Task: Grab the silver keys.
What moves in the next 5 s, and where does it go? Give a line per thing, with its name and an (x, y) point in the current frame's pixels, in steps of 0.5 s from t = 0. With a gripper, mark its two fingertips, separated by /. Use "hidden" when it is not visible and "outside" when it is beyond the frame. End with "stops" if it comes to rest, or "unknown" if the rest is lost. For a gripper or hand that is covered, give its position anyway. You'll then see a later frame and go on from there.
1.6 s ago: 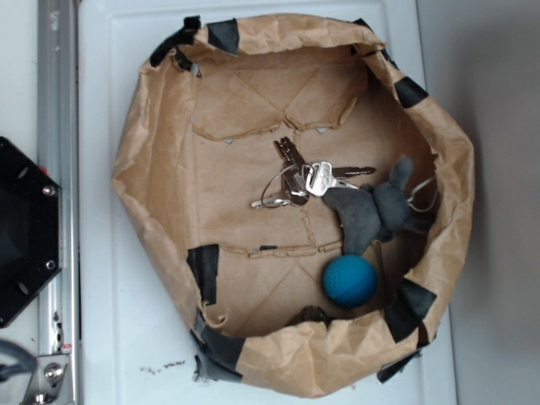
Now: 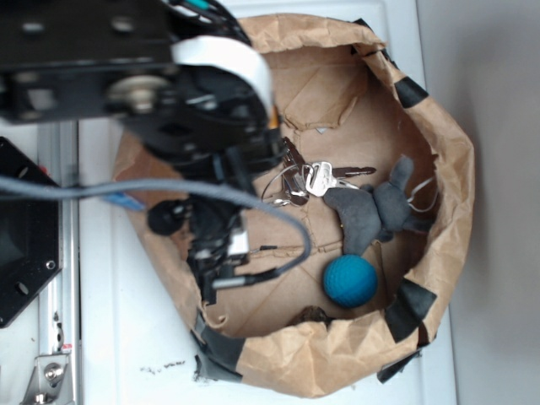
black robot gripper: (228, 238)/(240, 152) (267, 219)/(280, 139) (273, 217)/(285, 139) (275, 216)/(286, 140) (288, 214)/(290, 141) (302, 212)/(293, 143) (315, 209)/(297, 145) (304, 186)/(299, 165) (291, 173)/(287, 159) (269, 154)/(265, 139) (246, 135)/(242, 118)

